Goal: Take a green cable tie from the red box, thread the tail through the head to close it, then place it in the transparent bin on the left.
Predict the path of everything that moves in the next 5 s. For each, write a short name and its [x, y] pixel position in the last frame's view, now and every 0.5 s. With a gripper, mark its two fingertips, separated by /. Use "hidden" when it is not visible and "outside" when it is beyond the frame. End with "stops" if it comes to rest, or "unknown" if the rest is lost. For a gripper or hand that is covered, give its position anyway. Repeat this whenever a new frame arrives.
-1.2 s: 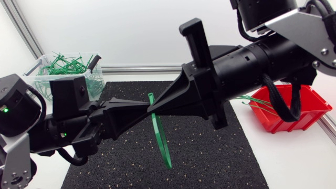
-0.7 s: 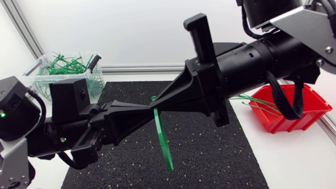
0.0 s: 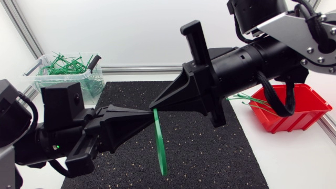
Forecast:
green cable tie: [160, 140] [160, 141] [161, 142] [162, 143] [161, 146] [164, 148] [164, 149] [164, 148] [163, 147] [154, 136] [146, 125]
robot's left gripper: [159, 117]/[159, 117] [159, 118]/[159, 118] [161, 120]/[161, 120] [162, 119]/[162, 119] [161, 128]/[161, 128] [164, 131]/[164, 131] [164, 130]/[164, 130] [163, 129]/[163, 130] [165, 131]/[165, 131] [167, 136]/[167, 136] [148, 117]/[148, 118]
robot's right gripper: [150, 107]/[150, 107] [151, 108]/[151, 108] [148, 107]/[155, 116] [149, 106]/[161, 123] [162, 92]/[172, 110] [157, 107]/[165, 118] [154, 116]/[159, 122] [156, 115]/[157, 116] [154, 113]/[154, 113] [155, 116]/[155, 116] [181, 111]/[191, 116]

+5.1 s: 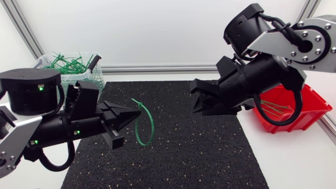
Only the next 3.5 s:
green cable tie: [144, 123] [84, 64] [52, 42] [61, 66] stops
robot's left gripper: [140, 113]/[140, 113] [77, 58]/[77, 58] [44, 36]/[44, 36] [35, 47]/[58, 48] [28, 58]/[58, 61] [24, 83]/[56, 85] [27, 102]/[60, 103] [36, 114]/[67, 115]
robot's right gripper: [190, 112]/[201, 115] [230, 102]/[243, 102] [246, 97]/[260, 97] [254, 92]/[268, 92] [269, 85]/[284, 86] [285, 91]/[300, 93] [282, 103]/[296, 105] [271, 114]/[285, 114]

